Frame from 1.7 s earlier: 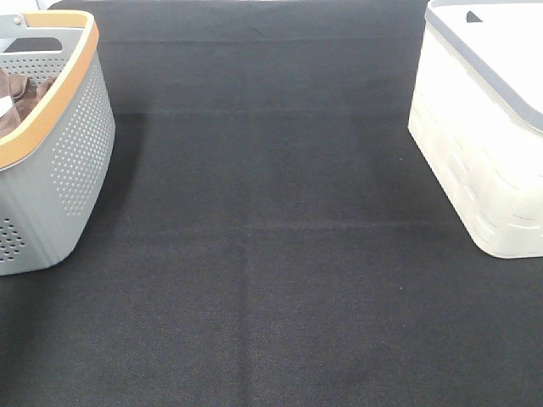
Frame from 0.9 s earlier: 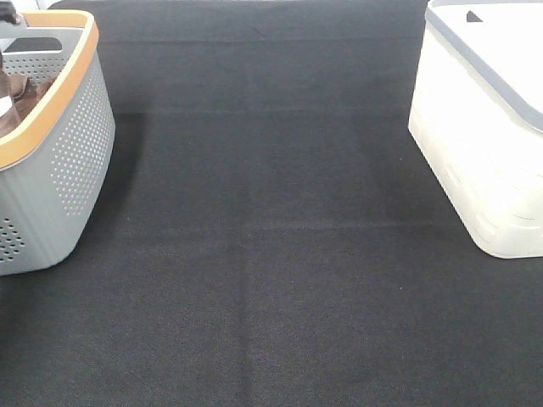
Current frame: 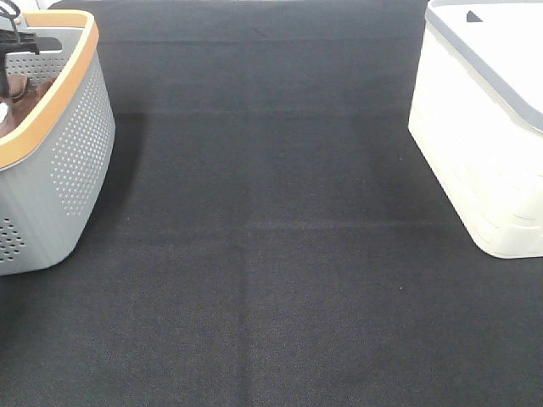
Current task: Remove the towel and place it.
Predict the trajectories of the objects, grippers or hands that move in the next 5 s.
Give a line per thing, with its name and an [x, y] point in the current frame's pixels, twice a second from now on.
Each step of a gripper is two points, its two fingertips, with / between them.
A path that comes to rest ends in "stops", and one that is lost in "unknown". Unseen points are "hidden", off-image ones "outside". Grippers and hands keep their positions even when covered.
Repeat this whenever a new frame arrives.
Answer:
brown towel with white tag: [8, 109] [8, 110] [8, 102] [19, 73] [29, 47] [118, 48] [224, 56] [370, 88] [333, 77] [325, 77] [327, 81]
right gripper: outside outside outside outside outside outside [448, 51]/[452, 68] [399, 54]/[408, 69] [392, 57]/[402, 71] [394, 53]/[404, 68] [397, 49]/[407, 65]

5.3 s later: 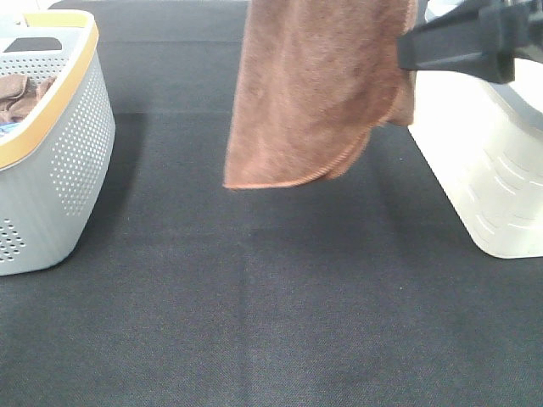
brown towel with white tag: [316, 81] [352, 80] [327, 78] [330, 87] [323, 84] [292, 62] [287, 38] [296, 101] [307, 150] [302, 183] [302, 215]
left gripper: outside outside outside outside outside outside outside [179, 81]/[185, 83] [184, 153]/[191, 154] [166, 233]/[174, 235] [145, 234]/[191, 250]
right gripper: [399, 51]/[408, 66] [391, 49]/[401, 65] [388, 68]/[397, 80] [400, 75]/[405, 84] [439, 46]/[442, 54] outside outside [393, 76]/[400, 78] [403, 163]/[411, 165] [401, 237]/[409, 238] [382, 255]/[439, 255]

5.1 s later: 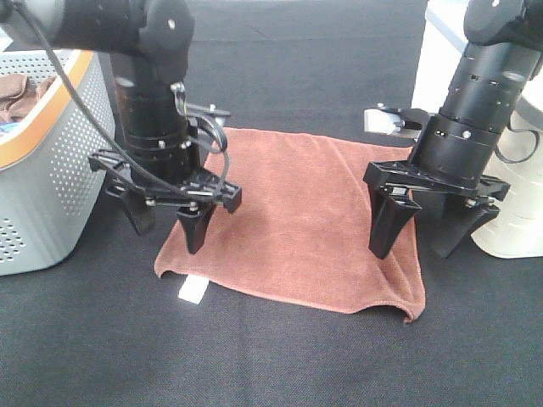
left gripper: [142, 233]/[193, 252] [86, 115]/[153, 127] [53, 44]/[129, 53] outside outside outside outside outside outside outside outside
right gripper: [379, 257]/[444, 256] [417, 158]/[490, 162] [440, 99]/[518, 105] outside outside outside outside outside outside outside outside

